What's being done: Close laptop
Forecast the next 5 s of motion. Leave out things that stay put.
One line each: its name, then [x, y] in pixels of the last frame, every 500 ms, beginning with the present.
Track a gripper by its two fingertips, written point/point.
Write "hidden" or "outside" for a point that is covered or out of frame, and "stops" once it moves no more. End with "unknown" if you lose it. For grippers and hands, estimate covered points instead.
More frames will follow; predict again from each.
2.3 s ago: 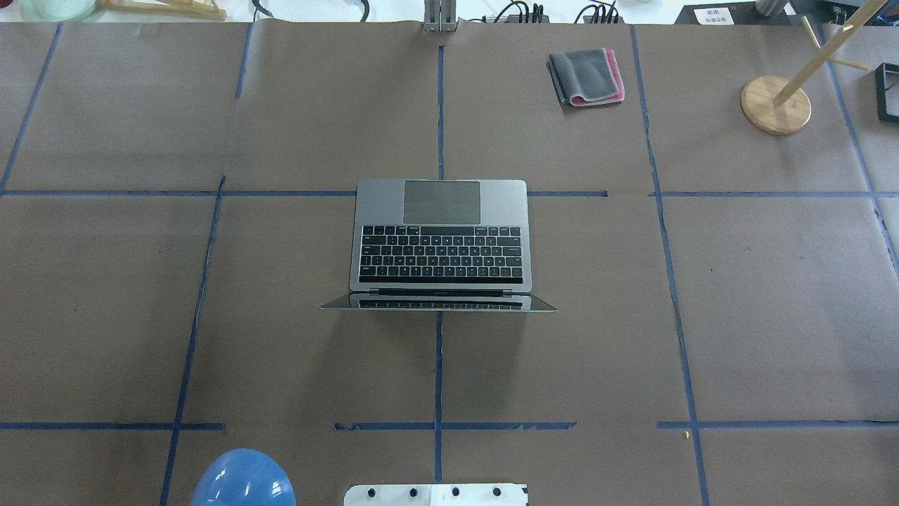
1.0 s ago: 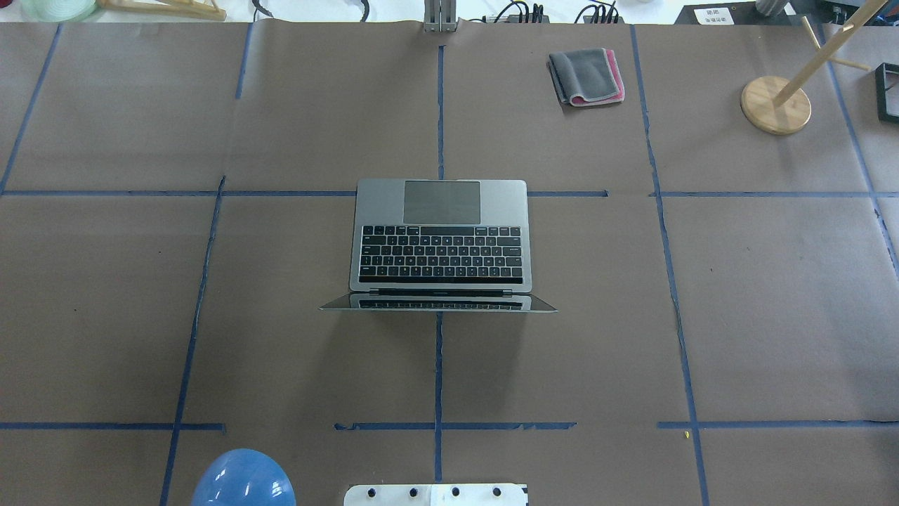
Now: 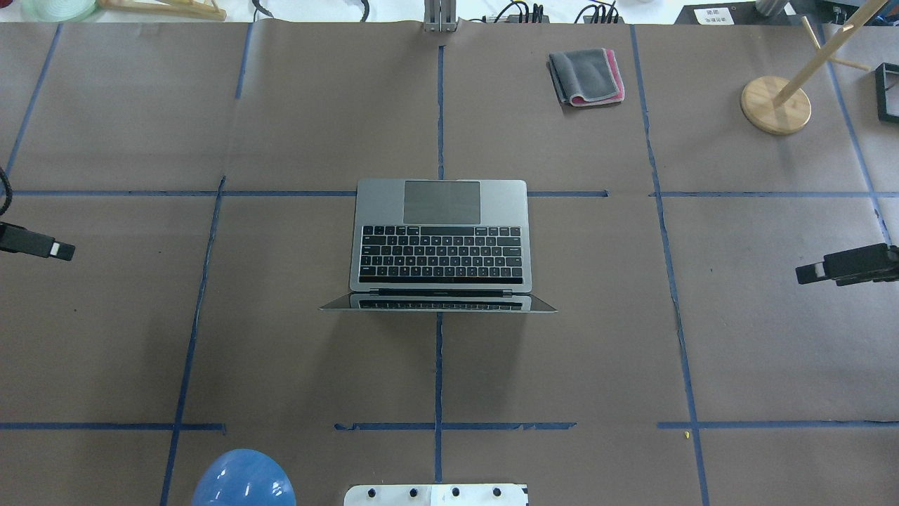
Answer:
robot's left gripper: [21, 248]/[64, 258] [112, 289]/[148, 297] [219, 330]/[257, 336] [300, 356]/[328, 360] [344, 345]/[344, 345] [351, 341]/[351, 341] [352, 339]/[352, 339] [349, 332]/[349, 332] [343, 310]/[343, 310] [352, 263]/[352, 263] [355, 221]/[356, 221]
robot's right gripper: [787, 279]/[821, 280] [679, 328]/[717, 331] [618, 372]/[656, 371] [564, 381]/[587, 382] [521, 365]/[521, 365] [508, 359]/[508, 359] [508, 340]/[508, 340] [503, 303]/[503, 303] [514, 280]/[514, 280] [521, 262]/[521, 262] [519, 236]/[519, 236]

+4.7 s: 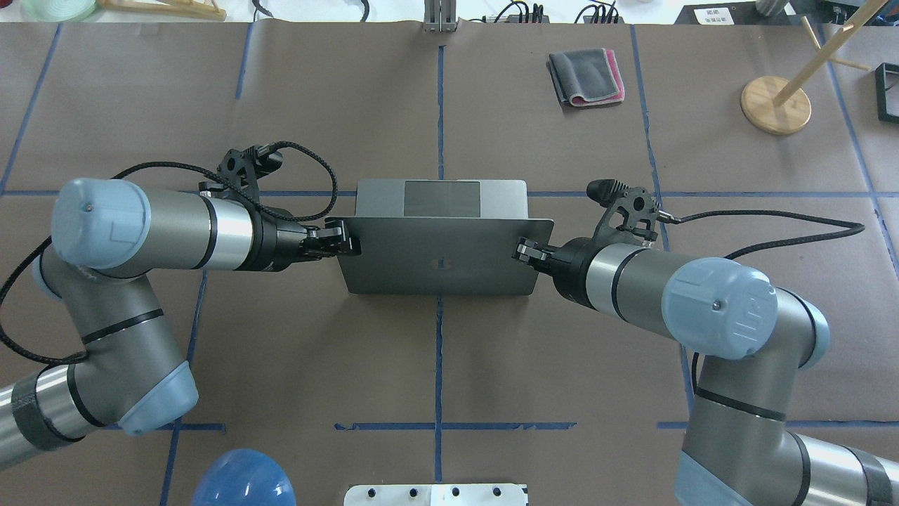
robot's left gripper: [354, 249]/[354, 249] [355, 214]/[356, 213] [362, 205]/[363, 205] [360, 211]/[361, 211] [309, 208]/[342, 197] [166, 207]/[214, 202] outside outside outside outside outside
robot's right gripper: [518, 253]/[518, 253] [520, 227]/[520, 227] [521, 206]/[521, 206] [523, 211]/[525, 212] [527, 202]/[567, 216] [623, 206]/[679, 207] [793, 202]/[848, 189] outside outside outside outside

